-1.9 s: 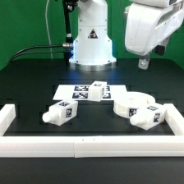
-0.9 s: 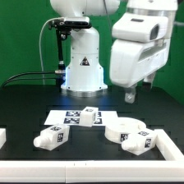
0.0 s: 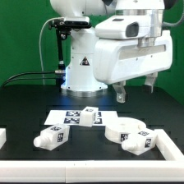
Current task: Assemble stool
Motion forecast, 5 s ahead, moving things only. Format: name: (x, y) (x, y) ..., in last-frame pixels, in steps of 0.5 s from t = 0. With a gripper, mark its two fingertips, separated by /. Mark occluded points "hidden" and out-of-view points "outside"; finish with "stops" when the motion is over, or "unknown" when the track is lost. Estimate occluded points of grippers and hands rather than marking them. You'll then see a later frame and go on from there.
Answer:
white stool leg: (140, 142) (140, 142) (140, 142) (140, 142) (140, 142) (140, 142) (140, 142) (139, 142) (141, 126) (126, 108) (101, 108)
round white stool seat: (126, 131) (126, 131) (126, 131) (126, 131) (126, 131) (126, 131) (126, 131) (118, 128) stops
gripper: (125, 101)/(145, 94) (123, 104)/(145, 98) (132, 112)/(161, 108) (128, 120)/(160, 121) (126, 125)/(156, 128) (122, 135)/(152, 138) (125, 141)/(154, 144) (132, 142)/(147, 144) (134, 128)/(150, 129) (118, 109)/(134, 109) (84, 110)/(98, 109)

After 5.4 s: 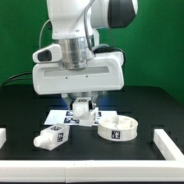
white stool leg: (82, 108) (67, 112) (42, 117) (39, 121) stops
round white stool seat: (118, 128) (118, 128) (118, 128) (118, 128) (118, 128) (118, 128) (118, 128) (118, 128) (116, 128) (115, 132) (118, 139)
gripper: (74, 110)/(88, 109) (57, 108)/(71, 107) (34, 119)/(46, 118) (29, 122)/(49, 120) (49, 110)/(76, 108) (76, 119)/(102, 119) (85, 120)/(111, 120) (88, 127)/(113, 127) (96, 127)/(108, 127) (94, 137)/(107, 137) (94, 138)/(107, 138)

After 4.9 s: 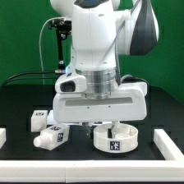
round white stool seat: (116, 138) (129, 146) (143, 153) stops
white stool leg: (89, 116) hidden hidden hidden (89, 116) (89, 116) (89, 116) (89, 116) (89, 116) (89, 116) (94, 109)
gripper: (94, 138)/(107, 137) (112, 148)/(127, 148) (118, 155)/(134, 156) (110, 147)/(137, 148) (98, 118)/(129, 118) (93, 112)/(121, 112) (89, 106)/(115, 106) (75, 107)/(99, 108) (78, 113)/(101, 115) (81, 114)/(100, 116) (88, 108)/(99, 109)

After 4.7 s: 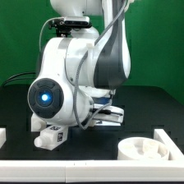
white stool leg: (90, 116) (96, 103) (101, 100) (125, 96) (132, 103) (140, 112) (155, 120) (162, 128) (158, 133) (158, 138) (160, 139)
gripper: (84, 114)/(97, 116) (91, 100)/(104, 101) (94, 99)/(108, 99) (127, 90)/(143, 90) (122, 98)/(139, 97) (126, 100)/(144, 99) (154, 117)/(172, 117) (154, 122)/(171, 121) (148, 128)/(164, 127) (148, 133)/(164, 133) (149, 134)/(165, 134)

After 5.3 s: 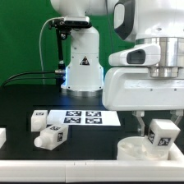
white stool leg: (161, 139) (162, 139) (162, 139) (162, 138) (160, 137) (158, 137) (157, 136) stops
gripper: (149, 134)/(165, 134) (141, 135)/(173, 133) (147, 133)/(181, 132) (155, 133)/(174, 133) (150, 130)/(169, 134) (149, 128)/(164, 134) (154, 126)/(159, 131) (152, 123)/(163, 131) (140, 113)/(170, 118) (141, 113)/(178, 112) (140, 114)/(174, 111)

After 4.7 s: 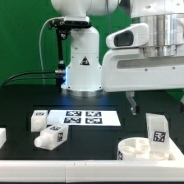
white stool leg: (158, 135) (158, 135) (158, 135) (158, 135) (156, 136) (156, 136) (158, 136) (160, 137) (163, 138) stops
gripper: (141, 113)/(177, 112) (151, 116)/(176, 111) (150, 118)/(165, 110) (161, 138)/(162, 127) (155, 135)/(161, 131) (149, 135)/(166, 134) (150, 134)/(169, 136) (148, 133)/(164, 135) (165, 132)/(167, 136) (152, 129)/(170, 134) (143, 125)/(177, 128)

